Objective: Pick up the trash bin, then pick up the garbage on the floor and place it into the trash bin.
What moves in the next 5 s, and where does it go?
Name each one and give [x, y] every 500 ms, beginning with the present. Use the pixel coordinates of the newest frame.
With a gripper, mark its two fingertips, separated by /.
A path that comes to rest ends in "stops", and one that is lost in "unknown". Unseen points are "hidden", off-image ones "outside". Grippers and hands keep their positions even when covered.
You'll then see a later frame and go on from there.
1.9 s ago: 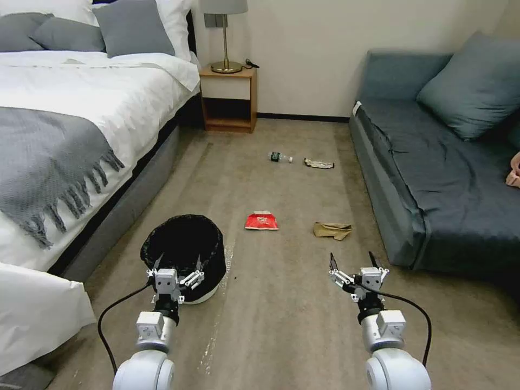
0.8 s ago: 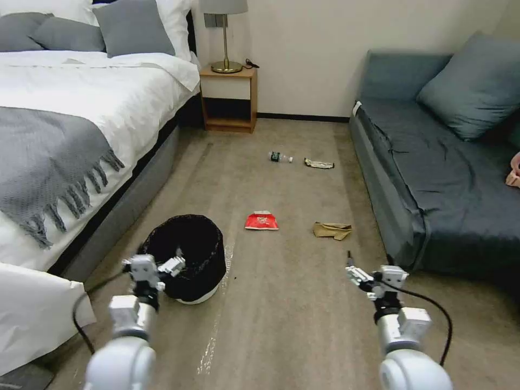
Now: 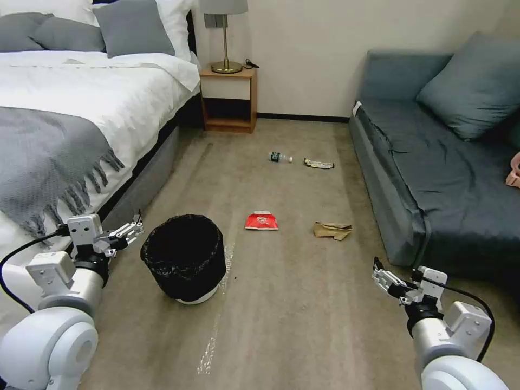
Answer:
black-lined trash bin: [184, 258] [184, 258] [184, 258] [184, 258] [184, 258] [184, 258] [184, 258] [184, 258] [183, 259] [179, 259] [162, 254]
robot's left gripper: [93, 219]/[139, 214] [83, 211]/[130, 207] [76, 207]/[119, 202] [82, 217]/[120, 211] [109, 237]/[142, 231] [126, 251]/[157, 245] [133, 257]/[163, 251] [145, 258]/[165, 254] [154, 262]/[158, 260] [146, 261]/[147, 260] [127, 248]/[128, 248]
robot's right gripper: [418, 274]/[377, 261] [415, 277]/[374, 264] [414, 278]/[373, 265] [405, 278]/[365, 266] [404, 279]/[365, 267] [400, 280]/[361, 268] [393, 279]/[355, 268] [391, 280]/[353, 269] [385, 282]/[347, 272] [381, 285]/[343, 274] [374, 287]/[337, 277]

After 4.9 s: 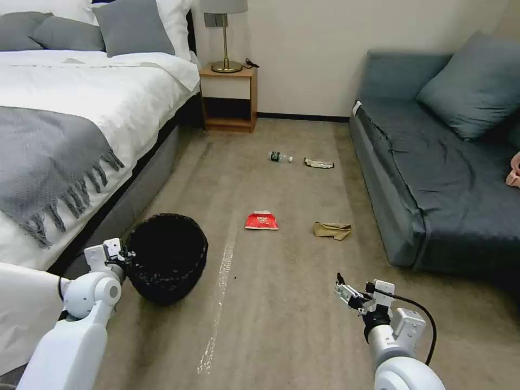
black-lined trash bin: [166, 258] [148, 240] [132, 241] [135, 248] [139, 245] [142, 244] [144, 242] [146, 241] [147, 241] [149, 242] [150, 245]
red snack bag: [262, 221] [262, 221] [262, 221] [262, 221] [262, 221] [262, 221] [262, 226] [262, 232] [262, 243] [262, 258] [262, 276]
crumpled brown paper bag: [332, 231] [332, 231] [332, 231] [332, 231] [332, 231] [332, 231] [334, 236] [336, 243] [339, 255] [343, 270] [348, 290]
robot's left gripper: [130, 252]/[131, 251] [108, 233]/[109, 233] [90, 233]/[91, 233] [92, 239]/[94, 239] [96, 236]/[98, 236] [99, 235]/[101, 234] [102, 234]/[103, 234] [104, 232]/[106, 232] [105, 232]/[107, 232] [108, 234]/[109, 234] [109, 236]/[110, 236]
robot's right gripper: [376, 286]/[339, 276] [370, 287]/[334, 277] [359, 285]/[324, 276] [353, 285]/[318, 278] [356, 286]/[321, 280] [357, 287]/[322, 280] [355, 287]/[320, 281] [354, 288]/[320, 282] [353, 290]/[319, 284] stops

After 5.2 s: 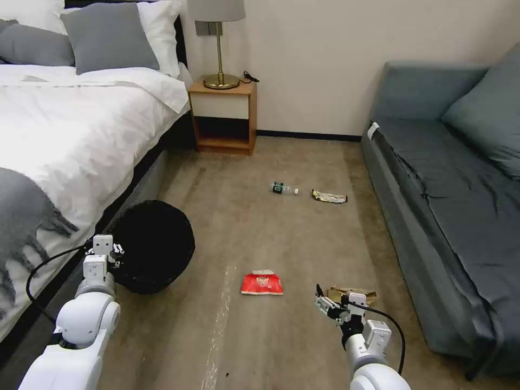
black-lined trash bin: [151, 246] [153, 247] [155, 250] [161, 258] [160, 267] [160, 270] [160, 273] [161, 275] stops
red snack bag: [262, 284] [262, 309] [263, 328] [263, 327] [263, 327] [263, 327] [263, 327] [263, 327] [257, 329] [259, 314] [264, 293]
crumpled brown paper bag: [351, 298] [360, 326] [367, 347] stops
robot's left gripper: [111, 237]/[112, 237] [113, 239]/[114, 238] [116, 241]/[117, 241] [123, 248]/[125, 248] [124, 253]/[125, 253] [122, 255]/[124, 255] [124, 257]/[126, 257] [125, 263]/[126, 263] [128, 269]/[129, 269] [128, 274]/[129, 274] [128, 274]/[128, 274]
robot's right gripper: [352, 293]/[318, 287] [352, 296]/[319, 290] [353, 289]/[320, 286] [342, 281]/[312, 281] [318, 282]/[292, 292] [296, 305]/[274, 321] [282, 313]/[261, 330] [282, 316]/[262, 332] [273, 326]/[265, 332] [270, 328]/[270, 328] [273, 322]/[272, 322]

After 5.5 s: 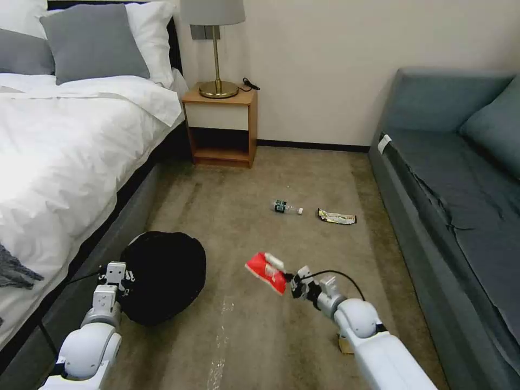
black-lined trash bin: [162, 277] [172, 269] [190, 262] [199, 260] [200, 263] [199, 265] [198, 268] [187, 271] [183, 267] stops
red snack bag: [268, 272] [248, 250] [222, 245] [215, 252] [213, 264] [204, 271] [202, 274] [191, 275] [188, 272] stops
robot's left gripper: [126, 263]/[126, 263] [136, 256]/[136, 256] [156, 251]/[157, 251] [163, 250]/[163, 250] [165, 252]/[165, 252] [162, 254]/[163, 254] [161, 257]/[161, 257] [150, 259]/[151, 259] [145, 255]/[146, 255] stops
robot's right gripper: [281, 284]/[281, 284] [264, 253]/[264, 253] [239, 251]/[238, 251] [233, 255]/[233, 255] [230, 257]/[222, 261] [241, 256]/[219, 267] [265, 255]/[238, 268] [292, 267]/[268, 279] [338, 301]/[315, 318] [355, 315]/[331, 331] [365, 333]/[342, 354]

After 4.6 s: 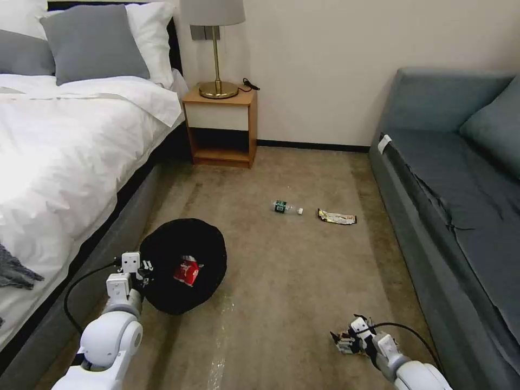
black-lined trash bin: [182, 266] [184, 267] [186, 267] [186, 265] [184, 265] [180, 268] [182, 270] [184, 271] [186, 273] [189, 274] [192, 276]
red snack bag: [188, 271] [189, 272] [191, 272] [192, 270] [190, 270] [186, 273] [188, 275] [189, 276] [191, 277] [193, 278] [196, 278]
crumpled brown paper bag: [366, 345] [366, 345] [366, 346] [364, 346] [362, 346] [359, 327] [338, 285] [305, 249] [264, 237] [236, 248] [207, 258]
robot's left gripper: [145, 254]/[145, 254] [147, 256]/[147, 256] [151, 257]/[151, 257] [149, 251]/[149, 251] [147, 253]/[147, 253] [143, 257]/[144, 257] [146, 259]/[146, 259] [145, 259]/[145, 259] [152, 259]/[152, 259] [154, 260]/[155, 260] [158, 264]/[159, 264]
robot's right gripper: [357, 318]/[334, 336] [367, 335]/[344, 355] [373, 336]/[351, 355] [366, 338]/[350, 352] [359, 341]/[355, 345] [351, 317]/[351, 317] [334, 265]/[334, 265] [301, 242]/[301, 242] [245, 231]/[245, 231] [210, 247]/[209, 247] [185, 258]/[185, 258]

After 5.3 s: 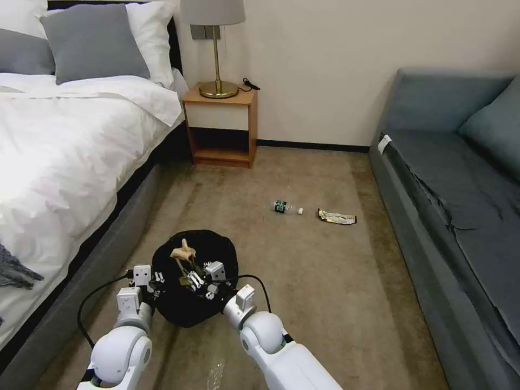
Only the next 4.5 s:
black-lined trash bin: [194, 277] [191, 279] [187, 279] [182, 279] [177, 278] [174, 279] [174, 279] [174, 278] [175, 280] [177, 282]
red snack bag: [198, 279] [195, 280] [191, 281] [187, 280] [183, 280] [180, 281] [180, 281] [180, 281] [181, 282] [183, 284]
crumpled brown paper bag: [190, 264] [188, 284] [184, 292] [179, 291] [174, 290] [172, 291] [171, 291] [172, 291] [173, 292] [174, 294]
robot's left gripper: [157, 265]/[158, 265] [155, 268]/[156, 268] [151, 269]/[152, 269] [143, 266]/[144, 266] [138, 267]/[138, 267] [136, 269]/[136, 269] [138, 270]/[138, 270] stops
robot's right gripper: [192, 258]/[182, 264] [211, 260]/[186, 276] [237, 256]/[209, 270] [275, 247]/[245, 255] [302, 256]/[274, 259] [321, 265]/[293, 266] [334, 278]/[307, 278] [346, 275]/[319, 273] [350, 274]/[322, 273] [352, 276]/[325, 274]

